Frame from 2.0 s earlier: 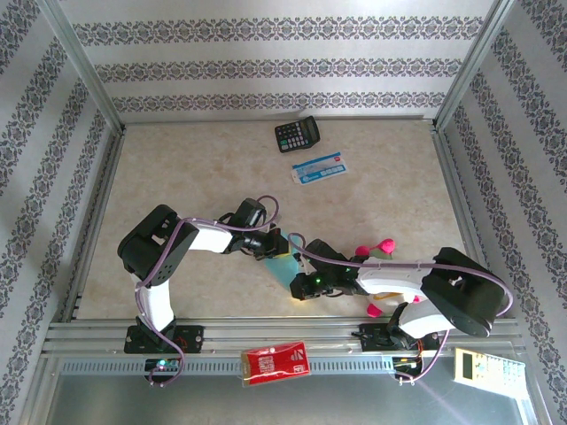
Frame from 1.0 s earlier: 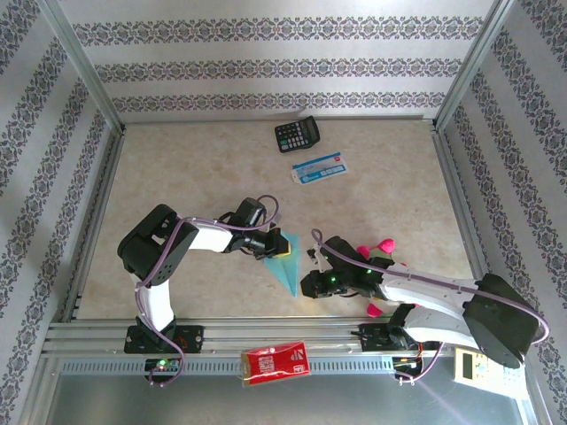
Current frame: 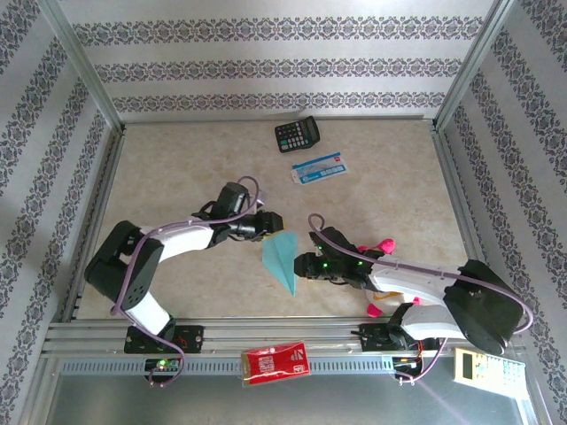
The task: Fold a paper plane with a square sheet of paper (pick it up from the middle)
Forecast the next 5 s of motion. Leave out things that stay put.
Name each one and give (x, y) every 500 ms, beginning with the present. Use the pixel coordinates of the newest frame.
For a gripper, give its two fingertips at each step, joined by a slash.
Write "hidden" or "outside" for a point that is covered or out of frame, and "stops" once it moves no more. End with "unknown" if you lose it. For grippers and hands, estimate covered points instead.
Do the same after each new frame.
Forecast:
light blue folded paper: (281, 258) (281, 257) (280, 256) (308, 226) (312, 229) (305, 242) (304, 243) (304, 244) (287, 240) stops
robot's left gripper: (279, 231)/(285, 228) (260, 232)/(266, 227) (259, 232)/(265, 227) (249, 221)/(255, 216) (231, 227)/(237, 221) (239, 245)/(244, 240) (294, 243)/(295, 243) (295, 241)/(296, 240) (255, 222)/(260, 219) (283, 244)/(283, 244) (280, 246)/(280, 245)
robot's right gripper: (295, 267)/(303, 268) (288, 265)/(295, 265) (288, 264)/(289, 264) (312, 226)/(312, 226) (308, 243)/(308, 243) (280, 251)/(286, 249) (310, 259)/(311, 259) (299, 262)/(300, 262) (275, 254)/(276, 255) (305, 229)/(311, 231) (305, 242)/(317, 246)

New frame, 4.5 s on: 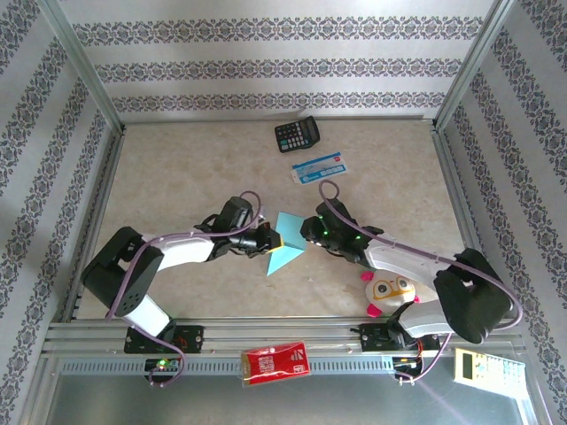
light blue folded paper: (288, 239) (287, 239) (286, 240) (286, 240) (286, 240) (286, 241) (285, 243) (283, 244) (283, 245) (288, 248) (288, 251)
robot's left gripper: (282, 245)/(283, 244) (280, 245)/(280, 245) (278, 247)/(279, 247) (278, 247)/(278, 247) (276, 246)/(280, 244) (274, 243)/(284, 247) (272, 250)/(285, 261) (275, 248)/(281, 254) (277, 251)/(278, 252) (286, 259)/(287, 259) (292, 264)/(293, 264)
robot's right gripper: (304, 229)/(310, 231) (305, 242)/(317, 245) (295, 246)/(306, 250) (295, 243)/(298, 245) (296, 242)/(296, 242) (295, 241)/(295, 241) (292, 240)/(292, 240) (290, 241)/(290, 241) (290, 242)/(290, 242) (303, 229)/(308, 235) (312, 234)/(319, 238)

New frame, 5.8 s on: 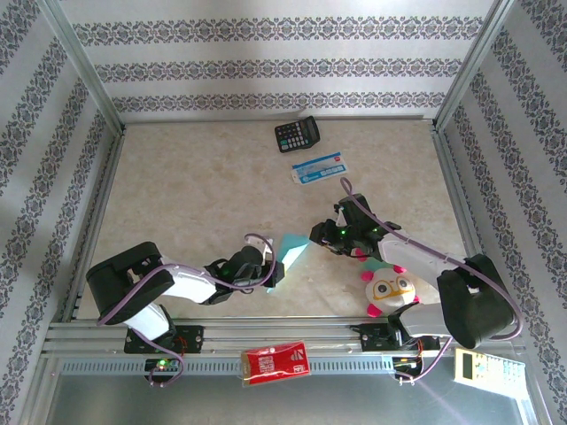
robot's right gripper: (311, 238)/(319, 243) (306, 241)/(314, 245) (295, 240)/(304, 242) (295, 242)/(304, 243) (303, 250)/(308, 252) (299, 246)/(302, 248) (297, 247)/(299, 249) (301, 246)/(304, 247) (306, 242)/(310, 243) (305, 246)/(308, 246) (298, 247)/(301, 248)

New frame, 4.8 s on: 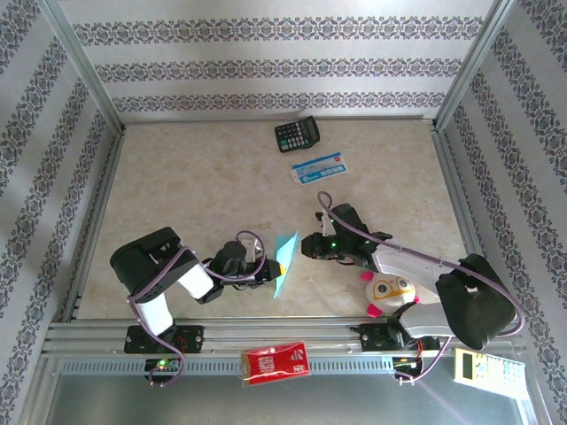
light blue folded paper: (284, 259) (282, 259) (280, 259) (279, 259) (279, 259) (287, 261) (295, 264) (288, 267) stops
robot's right gripper: (301, 248)/(305, 249) (287, 248)/(290, 248) (280, 251)/(282, 251) (277, 253)/(279, 253) (275, 252)/(277, 251) (292, 227)/(297, 227) (310, 235)/(318, 235) (300, 259)/(306, 257) (297, 262)/(300, 261) (292, 259)/(294, 258) (288, 258)/(290, 258)

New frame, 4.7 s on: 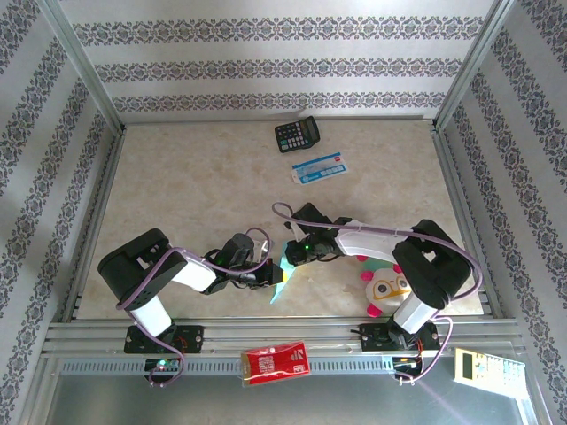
robot's left gripper: (285, 279)/(286, 279) (284, 278)/(284, 278) (281, 277)/(282, 277) (270, 277)/(277, 276) (283, 282)/(286, 282) (280, 285)/(283, 285) (277, 285)/(280, 286) (276, 287)/(278, 287) (275, 287)/(278, 288) (277, 287)/(281, 288) (274, 291)/(277, 291)

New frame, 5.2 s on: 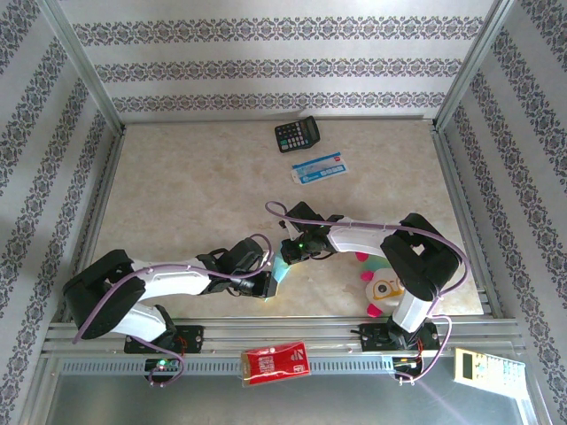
robot's right gripper: (286, 257)/(287, 257) (286, 257)/(287, 257) (287, 257)/(287, 257) (287, 258)/(287, 258) (287, 258)/(287, 257) (287, 257)/(287, 257) (287, 257)/(287, 257) (287, 257)/(287, 257) (286, 257)/(289, 256) (284, 269)/(286, 269) (275, 277)/(276, 277)

